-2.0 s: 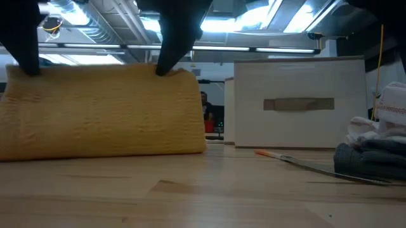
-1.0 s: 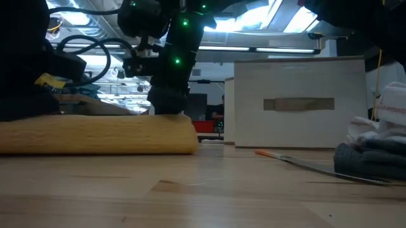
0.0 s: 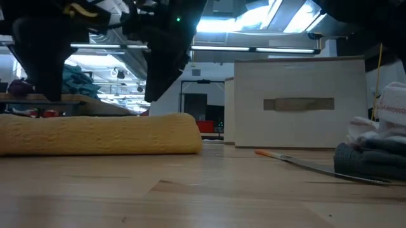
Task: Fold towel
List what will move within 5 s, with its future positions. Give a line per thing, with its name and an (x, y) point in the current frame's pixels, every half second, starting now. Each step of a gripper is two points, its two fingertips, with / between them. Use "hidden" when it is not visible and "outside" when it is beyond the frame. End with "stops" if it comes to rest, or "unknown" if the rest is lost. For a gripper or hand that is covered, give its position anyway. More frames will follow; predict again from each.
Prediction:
yellow towel: (96, 135) (96, 137) (98, 139) (101, 138) (101, 138) (104, 139) (109, 140) (111, 140) (111, 140) (120, 142) (121, 148)
robot's left gripper: (48, 94)/(52, 98) (62, 126)/(65, 129) (60, 151)/(65, 153) (68, 118)/(72, 117) (50, 117)/(52, 118) (43, 131)/(45, 132) (44, 142)/(48, 142) (83, 105)/(83, 104) (96, 109)/(96, 109) (68, 145)/(68, 145) (62, 142)/(62, 142)
robot's right gripper: (148, 100)/(154, 98) (145, 133)/(150, 128) (147, 147)/(152, 140) (159, 118)/(163, 113) (175, 117)/(177, 112) (182, 144)/(184, 138) (186, 143)/(187, 137) (190, 99)/(192, 99) (223, 83)/(217, 89) (263, 40)/(244, 49) outside/(242, 0)

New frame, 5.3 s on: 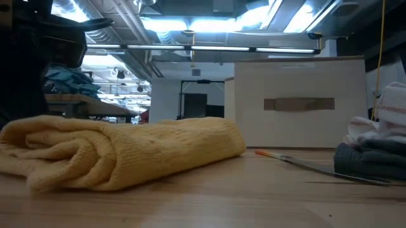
yellow towel: (121, 152) (121, 152) (121, 152) (121, 152) (121, 152) (116, 152) (112, 152) (108, 152) stops
knife with orange handle: (320, 168) (320, 168) (320, 168) (320, 168) (320, 168) (320, 168) (320, 168) (320, 168) (317, 168) (309, 169) (309, 169)
robot's left gripper: (45, 138)/(45, 138) (50, 135)/(50, 135) (61, 114)/(61, 114) (68, 121)/(68, 115) (77, 132)/(82, 110) (52, 150)/(57, 135) (46, 153)/(55, 138) (49, 120)/(54, 104) (52, 136)/(59, 124) (56, 167)/(67, 158) (66, 167)/(72, 159)
robot's right gripper: outside outside outside (331, 33)/(326, 47) (272, 19)/(284, 47) (225, 68)/(248, 100) (224, 118)/(253, 145) (211, 109)/(238, 137) (206, 122)/(233, 150) (191, 132)/(216, 161) (190, 136)/(211, 159)

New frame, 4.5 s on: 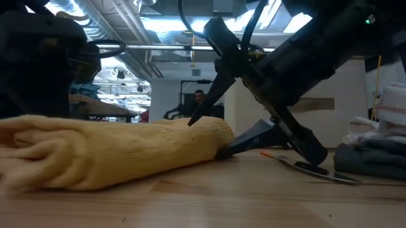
yellow towel: (107, 152) (108, 151) (105, 123) (102, 95) (165, 74) (244, 54) (319, 51) (357, 56) (368, 71) (375, 89) (382, 107)
knife with orange handle: (309, 169) (309, 169) (280, 165) (252, 162) (245, 161) stops
white towel with red pattern: (384, 120) (384, 120) (384, 120) (384, 120) (384, 120) (384, 120) (384, 120) (384, 120) (385, 124) (386, 128) (387, 132)
robot's left gripper: (56, 167)/(67, 158) (66, 167)/(72, 159) (80, 156)/(80, 156) (116, 109)/(116, 109) (104, 105)/(103, 105) (180, 62)/(180, 62) (251, 63)/(251, 63) (314, 37)/(314, 37) (344, 73)/(344, 73) (351, 102)/(352, 102) (347, 122)/(362, 116)
robot's right gripper: (191, 132)/(216, 161) (190, 136)/(211, 159) (185, 139)/(188, 142) (147, 92)/(148, 94) (196, 105)/(198, 106) (284, 81)/(285, 81) (365, 41)/(367, 41) outside outside outside outside

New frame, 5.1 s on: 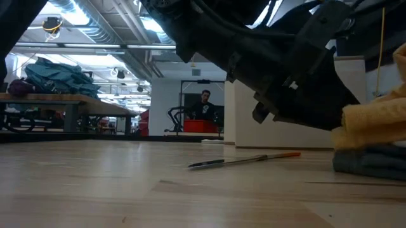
yellow towel: (384, 111) (382, 113) (382, 114) (382, 117) (380, 123) (378, 130) (377, 131) (362, 124) (295, 93) (228, 63) (186, 44)
white towel with red pattern: (387, 133) (387, 133) (387, 133) (387, 134) (388, 144) (390, 156) hidden hidden hidden hidden (178, 130)
dark grey towel: (373, 162) (373, 162) (373, 162) (373, 162) (373, 166) (373, 170) (374, 168) (368, 169) (339, 182) (310, 195) (292, 203)
robot's left gripper: (348, 119)/(366, 111) (345, 36)/(362, 16) (391, 11)/outside outside outside (368, 171)/(397, 166) (385, 99)/outside outside (318, 22)/outside (218, 8)/outside outside
robot's right gripper: outside outside outside outside outside outside outside outside outside (321, 125)/(346, 145) (265, 61)/(280, 82)

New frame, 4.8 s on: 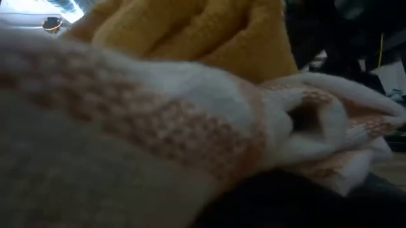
yellow towel: (187, 44) (184, 44) (181, 56) (178, 70) (178, 51) (178, 51) (184, 54) (208, 44) (228, 28) stops
white towel with red pattern: (178, 130) (178, 130) (179, 141) (181, 155) (178, 142) (178, 142) (176, 142) (182, 130) (187, 120) stops
dark grey towel: (292, 203) (292, 203) (297, 208) (304, 215) (298, 208) (298, 208) (298, 208) (325, 209) (343, 210) stops
robot's left gripper: (178, 4)/outside outside (250, 37)/outside (234, 151)/(242, 141) (251, 21)/outside (176, 58)/(166, 24) (156, 113)/(146, 94) (168, 93)/(161, 58) (134, 8)/outside (80, 73)/(72, 47) (80, 119)/(79, 103)
robot's right gripper: (265, 102)/(284, 120) (255, 40)/(269, 64) (238, 63)/(254, 84) (231, 125)/(248, 137) (230, 92)/(245, 108) (218, 64)/(233, 83) (217, 106)/(234, 120) (215, 102)/(232, 116) (226, 16)/(236, 46) outside/(271, 39) (294, 45)/(307, 77)

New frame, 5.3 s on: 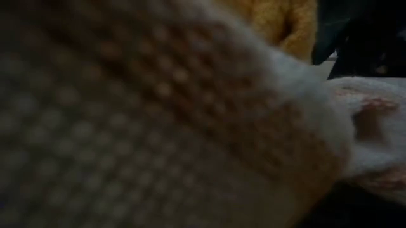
yellow towel: (230, 28) (233, 27) (246, 23) (251, 22) (249, 20) hidden hidden hidden hidden (235, 6) (235, 6)
white towel with red pattern: (187, 120) (189, 119) (192, 117) (193, 116) (193, 115) (193, 104) stops
dark grey towel: (343, 210) (346, 210) (353, 212) (355, 212) (355, 212) (282, 212) (282, 212) (282, 212) (276, 212) (222, 218) (222, 218)
robot's left gripper: (100, 127)/(102, 104) (104, 167)/(118, 141) (110, 166)/(124, 139) (113, 165)/(127, 138) (113, 165)/(128, 137) (112, 165)/(126, 138) (111, 166)/(125, 138) (112, 166)/(124, 138) (113, 165)/(122, 138) stops
robot's right gripper: (309, 65)/(325, 91) (308, 96)/(329, 115) (308, 124)/(331, 144) (296, 142)/(319, 166) (310, 136)/(338, 165) (324, 78)/(353, 122) (295, 56)/(318, 90) (313, 100)/(342, 126) (301, 115)/(330, 142) (294, 56)/(322, 90) (295, 89)/(328, 118)

